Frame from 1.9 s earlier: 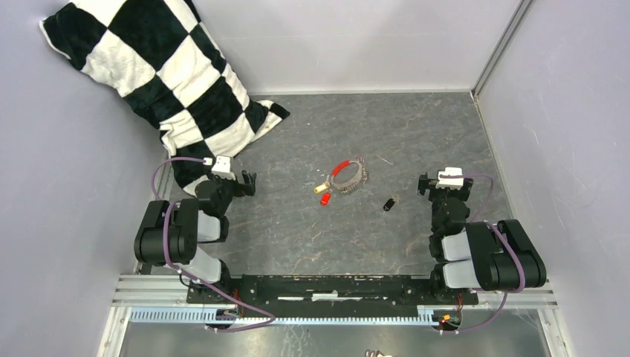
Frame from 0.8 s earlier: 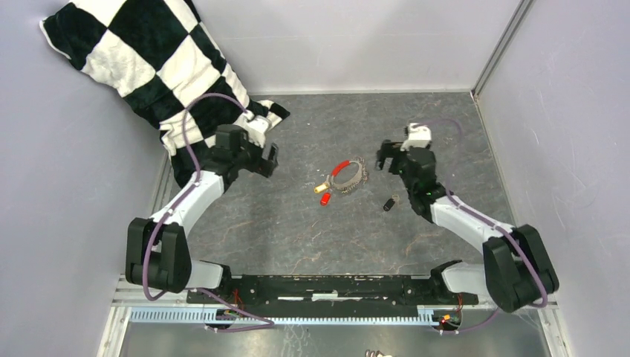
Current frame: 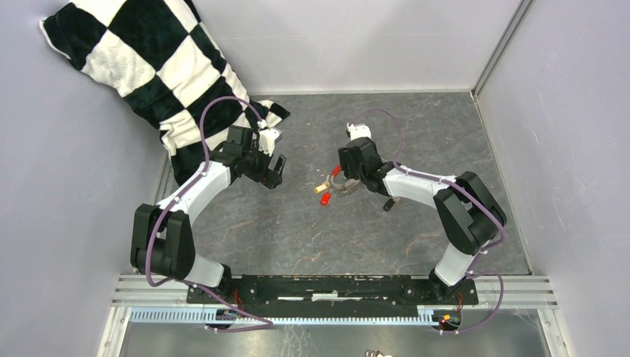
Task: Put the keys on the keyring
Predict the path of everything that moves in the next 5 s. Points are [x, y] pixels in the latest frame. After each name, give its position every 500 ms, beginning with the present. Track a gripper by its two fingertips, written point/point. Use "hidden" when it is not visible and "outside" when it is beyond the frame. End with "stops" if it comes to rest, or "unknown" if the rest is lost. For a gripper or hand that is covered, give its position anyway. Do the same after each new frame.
robot's left gripper: [261, 170]/[281, 181] [265, 170]/[284, 184] [273, 169]/[290, 183] [273, 170]/[290, 184] [272, 169]/[289, 183] [272, 168]/[288, 182] [272, 168]/[288, 182] [275, 170]/[290, 185] [300, 176]/[313, 192] [318, 174]/[330, 192] [317, 170]/[329, 189]
robot's right gripper: [347, 168]/[365, 164] [354, 176]/[373, 173] [337, 187]/[354, 183] [338, 193]/[349, 190] [338, 190]/[345, 189] [336, 189]/[344, 188] [344, 186]/[352, 185] [341, 188]/[349, 187] [345, 193]/[353, 193] [348, 193]/[357, 193] [345, 188]/[354, 189]

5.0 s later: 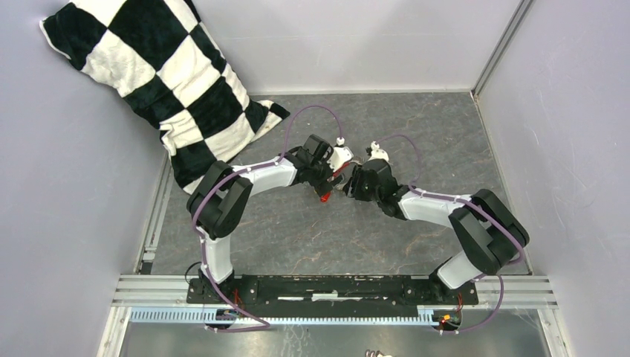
large metal keyring with red grip: [348, 177] [345, 177] [345, 178] [345, 178] [345, 178] [345, 178] [345, 178] [345, 178] [345, 178] [340, 178] [327, 185]
key with red tag: [326, 196] [323, 197] [322, 197] [322, 197] [322, 197] [322, 197] [323, 197] [323, 197] [323, 197] [322, 185] [318, 186]
robot's left gripper: [317, 170]/[329, 189] [314, 173]/[325, 191] [305, 173]/[317, 187] [299, 165]/[312, 179] [293, 161]/[307, 175] [291, 162]/[305, 175] [288, 161]/[302, 175] [286, 161]/[300, 175] [285, 161]/[300, 175] [285, 159]/[300, 175] [289, 164]/[298, 185]
robot's right gripper: [345, 188]/[353, 189] [338, 194]/[347, 195] [338, 193]/[347, 191] [330, 194]/[336, 189] [330, 196]/[335, 192] [330, 189]/[331, 188] [330, 190]/[334, 187] [331, 191]/[333, 188] [331, 189]/[332, 188] [330, 187]/[330, 187] [317, 181]/[317, 181]

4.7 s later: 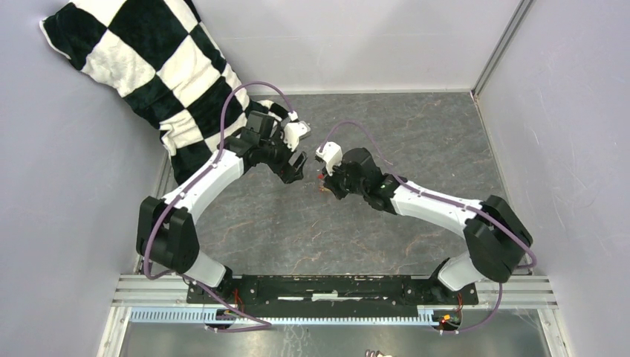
large metal keyring with red grip: [337, 178] [318, 192] [302, 203] [303, 204] [307, 204] [305, 207] [304, 211] [305, 214] [310, 213] [316, 209] [312, 203]
key with red tag: [321, 178] [315, 193] [310, 205] [311, 206] [315, 205] [313, 208] [312, 212] [314, 211] [319, 208] [326, 206] [325, 204]
key with yellow tag: [325, 187] [314, 197] [305, 206] [305, 207] [310, 206] [308, 210] [308, 215] [311, 217] [317, 213] [324, 208] [319, 207]
robot's left gripper: [289, 159]/[302, 176] [286, 160]/[290, 189] [292, 172]/[293, 197] [302, 184]/[300, 199] [301, 188]/[298, 202] [303, 187]/[302, 195] [306, 192]/[306, 192] [301, 198]/[301, 198] [307, 186]/[307, 186] [314, 182]/[314, 182] [315, 182]/[315, 182]
robot's right gripper: [325, 184]/[325, 184] [311, 182]/[311, 182] [305, 184]/[305, 184] [305, 185]/[305, 185] [306, 189]/[306, 189] [306, 191]/[306, 191] [306, 191]/[306, 191] [327, 193]/[328, 174] [324, 188]/[325, 173] [323, 180]/[323, 170] [319, 181]/[318, 173]

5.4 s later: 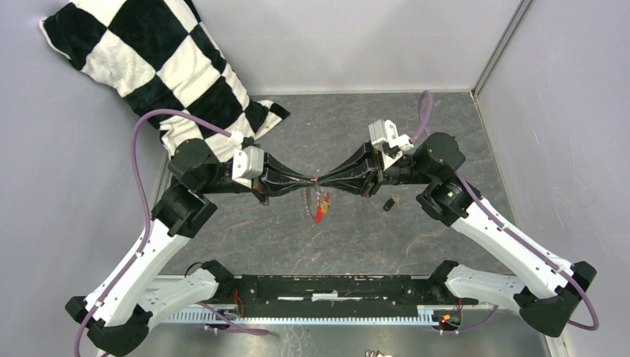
large metal keyring with red grip: [314, 202] [317, 198] [316, 200] [315, 207] [314, 207] [308, 213] [302, 222] [308, 221] [316, 202] [311, 205] [314, 206]
key with red tag: [327, 198] [327, 199] [325, 202] [323, 211] [318, 214] [309, 221] [301, 230] [307, 230] [321, 202] [321, 197] [321, 209]
key with yellow tag: [324, 206] [320, 203] [318, 206] [315, 213] [310, 216] [302, 222] [294, 229] [299, 229] [316, 202] [315, 199] [315, 210]
robot's left gripper: [315, 182]/[315, 182] [316, 177]/[316, 183] [310, 183]/[310, 195] [312, 185]/[312, 191] [312, 191]/[312, 191] [310, 196]/[310, 196] [303, 205]/[303, 205] [301, 207]/[301, 207] [314, 182]/[314, 182] [312, 178]/[312, 178] [312, 177]/[312, 177]
robot's right gripper: [319, 179]/[319, 178] [318, 175]/[318, 175] [320, 180]/[320, 180] [318, 188]/[318, 188] [316, 190]/[316, 190] [329, 192]/[330, 172] [329, 183]/[332, 165] [329, 180]/[332, 163] [333, 164]/[341, 146] [335, 158]/[347, 142] [329, 166]/[340, 146]

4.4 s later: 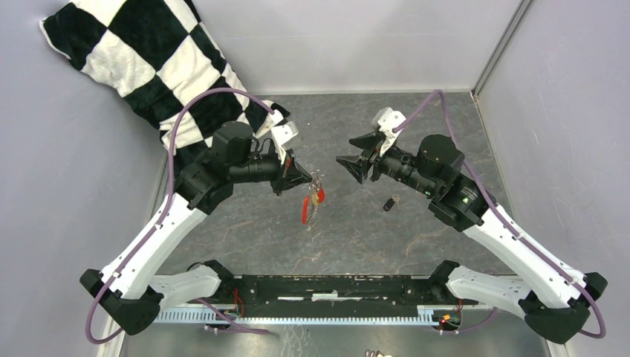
large metal keyring with red grip: [311, 205] [314, 206] [316, 207] [318, 211] [316, 218] [316, 217] [315, 218] [314, 219] [312, 217] [318, 222] [316, 216]
key with red tag: [321, 195] [321, 207] [322, 220] [324, 219] [325, 220] [324, 213] [323, 221] [322, 218] [320, 220] [323, 217] [325, 216]
key with yellow tag: [315, 198] [315, 208] [315, 219] [318, 219] [318, 223] [319, 218] [317, 224] [316, 222] [313, 222] [319, 223] [319, 221]
robot's left gripper: [312, 178]/[312, 178] [312, 177]/[312, 177] [314, 196]/[314, 196] [315, 200]/[315, 200] [314, 200]/[314, 200] [314, 197]/[314, 207] [311, 203]/[310, 210] [310, 202]/[310, 207] stops
robot's right gripper: [337, 157]/[349, 140] [329, 167]/[339, 147] [324, 192]/[323, 173] [317, 192]/[316, 180] [314, 193]/[314, 191] stops

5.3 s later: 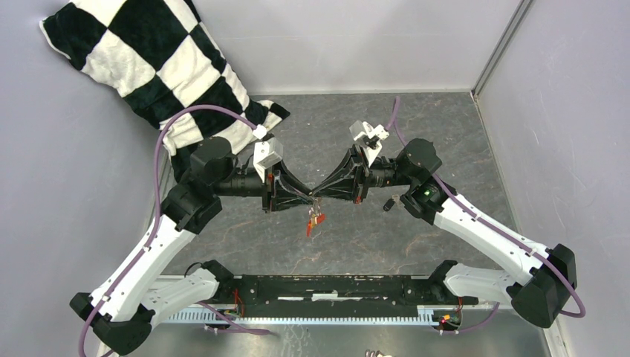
large metal keyring with red grip: [313, 217] [315, 216] [315, 213] [314, 209] [311, 201] stops
key with red tag: [321, 218] [324, 215] [324, 212] [322, 207] [318, 202] stops
key with yellow tag: [314, 220] [317, 219] [318, 216] [316, 211] stops
key with black tag: [391, 203] [391, 203] [391, 203] [391, 203] [391, 203] [391, 203] [391, 203] [392, 202] [374, 201] [355, 201] [360, 204]
robot's left gripper: [313, 194]/[313, 200] [313, 199]/[313, 202] [313, 196]/[313, 200] [313, 194]/[313, 194] [307, 189]/[307, 189] stops
robot's right gripper: [312, 191]/[312, 191] [312, 189]/[312, 189] [312, 191]/[312, 191] [313, 195]/[311, 184] [344, 157]/[358, 146] [386, 201]/[406, 198] [387, 197]/[401, 197] [389, 197]/[398, 197] [371, 194]/[377, 194] [350, 202]/[357, 198] [358, 205]/[367, 201]

